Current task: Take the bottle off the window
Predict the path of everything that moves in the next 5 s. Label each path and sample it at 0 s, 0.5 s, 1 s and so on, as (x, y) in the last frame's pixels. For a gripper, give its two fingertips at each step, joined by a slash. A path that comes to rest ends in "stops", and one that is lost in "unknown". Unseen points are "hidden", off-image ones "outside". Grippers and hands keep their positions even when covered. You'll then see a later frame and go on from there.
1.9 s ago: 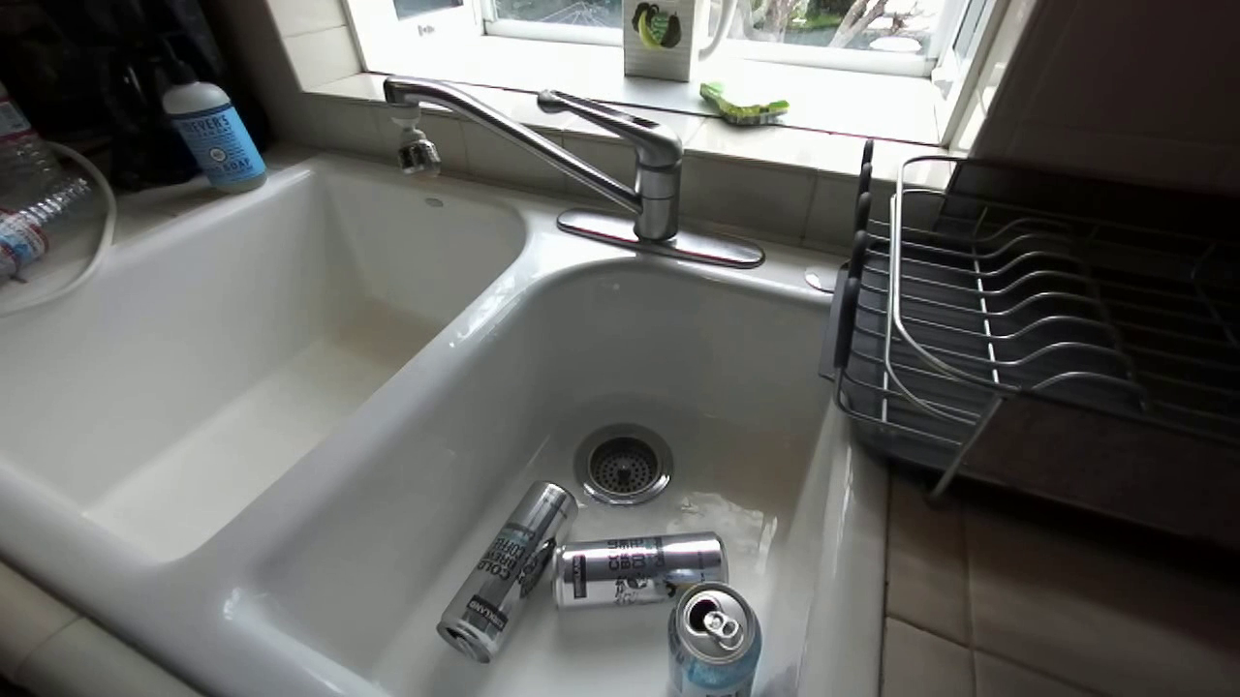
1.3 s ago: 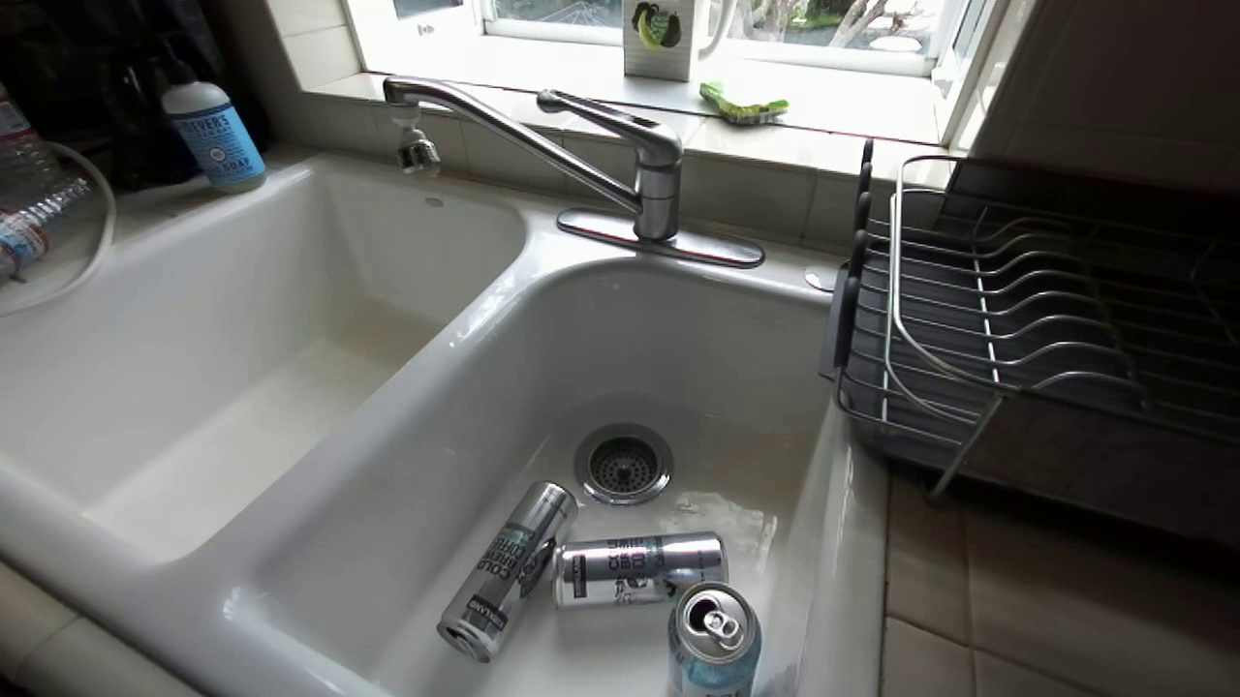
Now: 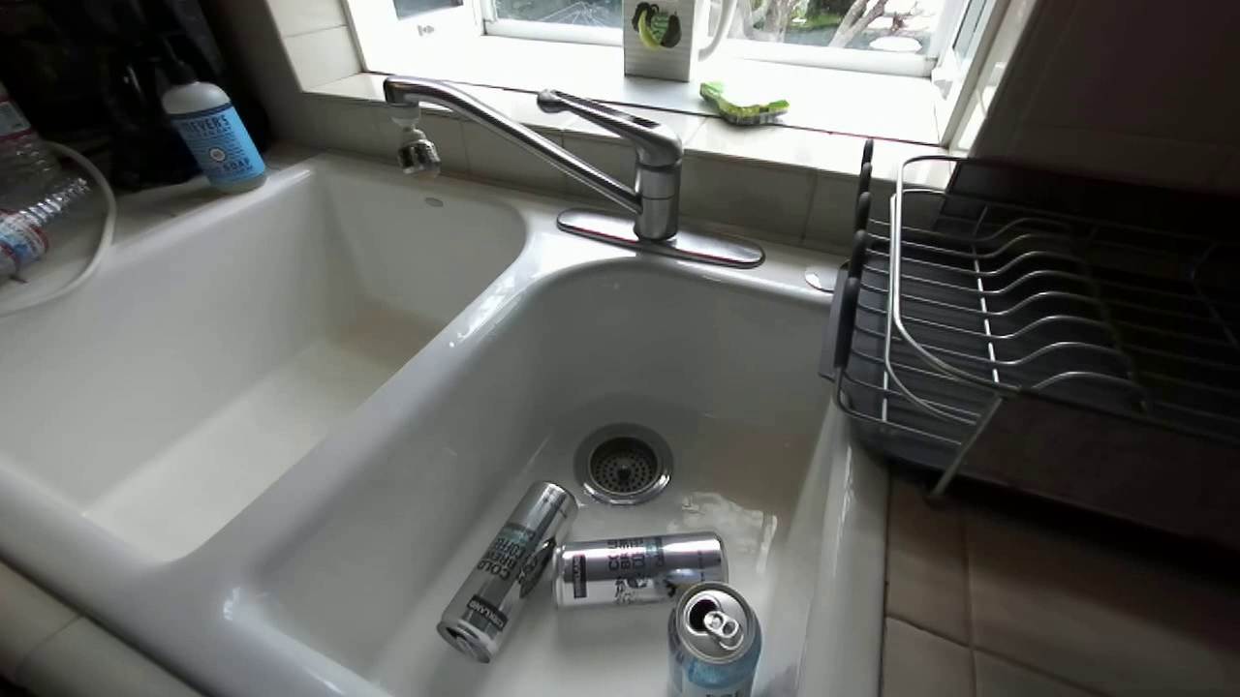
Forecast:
gripper: outside outside outside outside outside outside outside outside outside outside (721, 58)/(682, 41)

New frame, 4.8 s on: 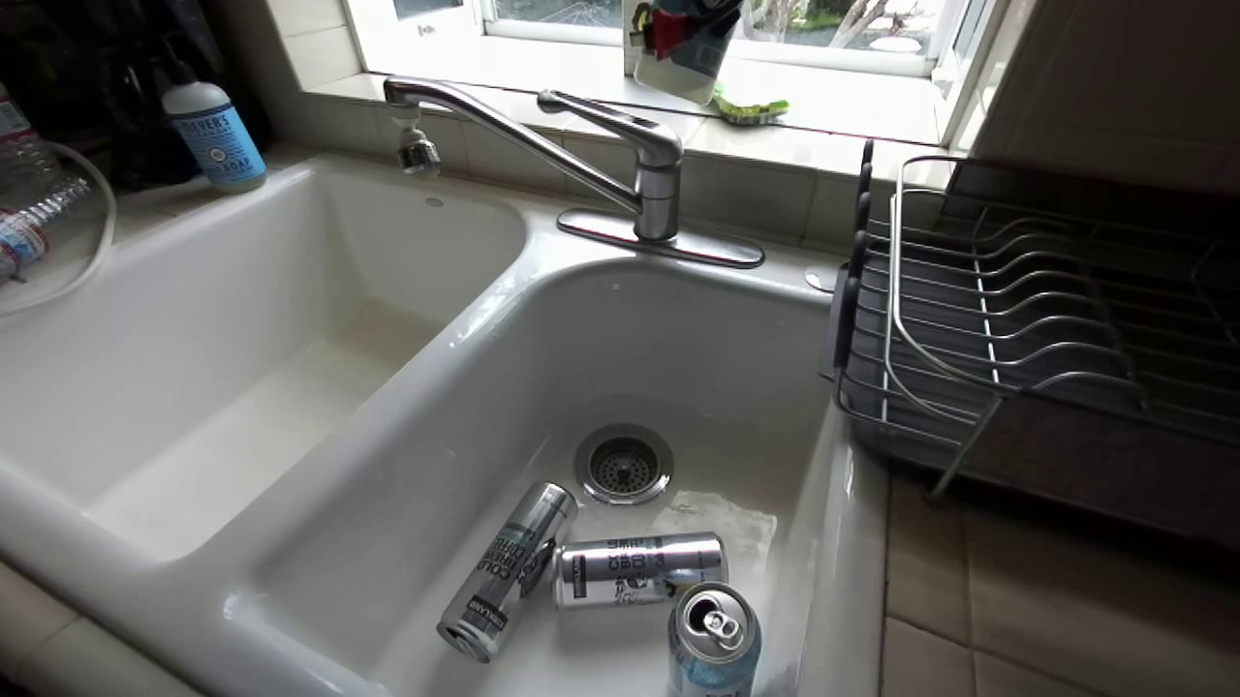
dish soap bottle with teal label: (694, 8) (698, 27) (712, 43) (738, 55) (750, 82) (770, 100) (791, 117) (808, 143) (823, 149) stops
gripper: (729, 25)/(684, 13) (719, 79)/(684, 58) (725, 90)/(690, 68) (755, 112)/(711, 90) (759, 154)/(715, 132) (762, 173)/(720, 148) (798, 180)/(761, 152) (800, 220)/(771, 190) (819, 219)/(795, 188) (822, 227)/(799, 194) (828, 227)/(803, 196)

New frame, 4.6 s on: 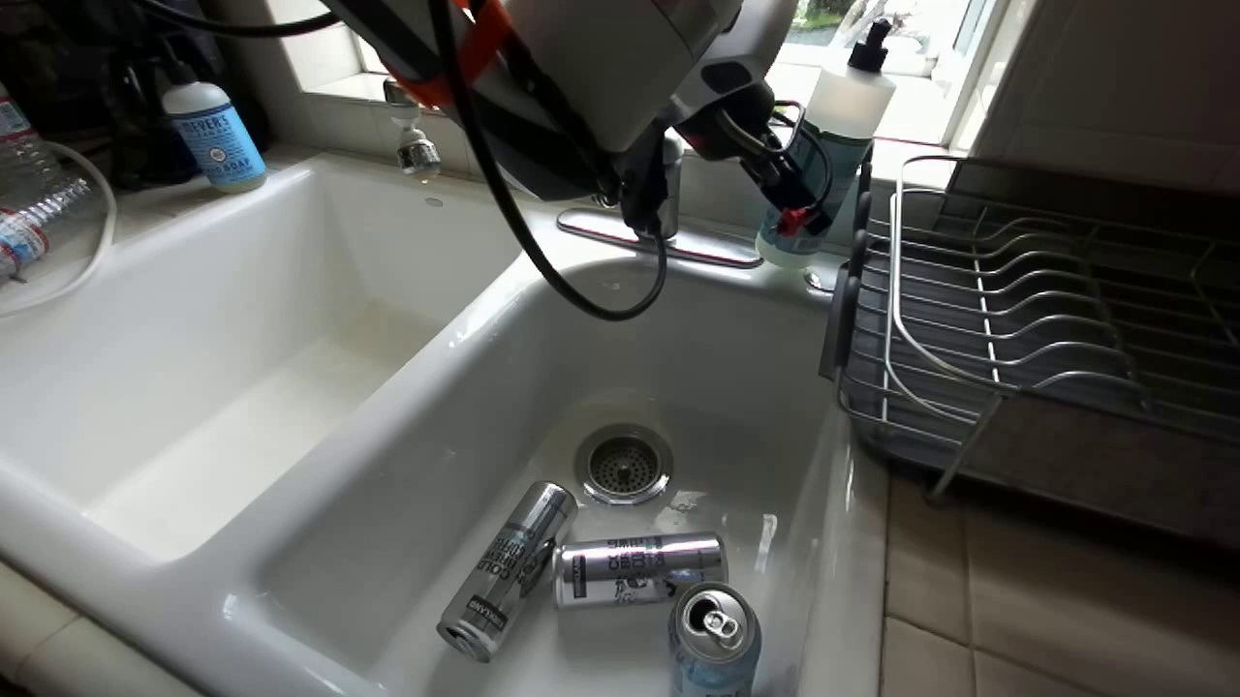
dish soap bottle with teal label: (829, 151) (829, 155) (827, 161) (821, 165) (817, 169) stops
gripper: (823, 227)/(799, 194) (828, 228)/(803, 197) (828, 233)/(801, 202) (837, 238)/(798, 193) (833, 247)/(793, 203) (817, 261)/(778, 216) (810, 266)/(773, 220) (804, 254)/(761, 211) (781, 253)/(731, 213) (788, 227)/(724, 194) (757, 175)/(680, 152)

